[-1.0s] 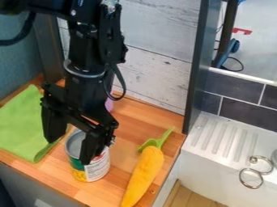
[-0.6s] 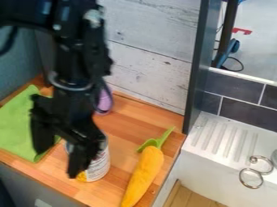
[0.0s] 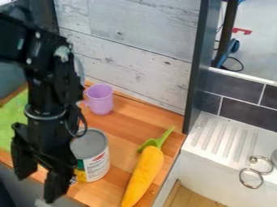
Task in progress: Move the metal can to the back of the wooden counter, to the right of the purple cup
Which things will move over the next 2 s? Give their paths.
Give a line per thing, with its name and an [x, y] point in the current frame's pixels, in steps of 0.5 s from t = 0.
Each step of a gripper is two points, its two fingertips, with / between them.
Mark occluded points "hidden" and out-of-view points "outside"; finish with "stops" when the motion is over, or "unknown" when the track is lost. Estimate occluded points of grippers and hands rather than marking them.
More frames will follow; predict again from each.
metal corn can: [88, 155] [90, 153] [97, 145] [128, 117] [137, 107]
black robot gripper: [23, 178]/[49, 201] [44, 176]/[71, 195] [63, 166]/[89, 179] [101, 123]/[126, 134] [112, 107]/[135, 115]

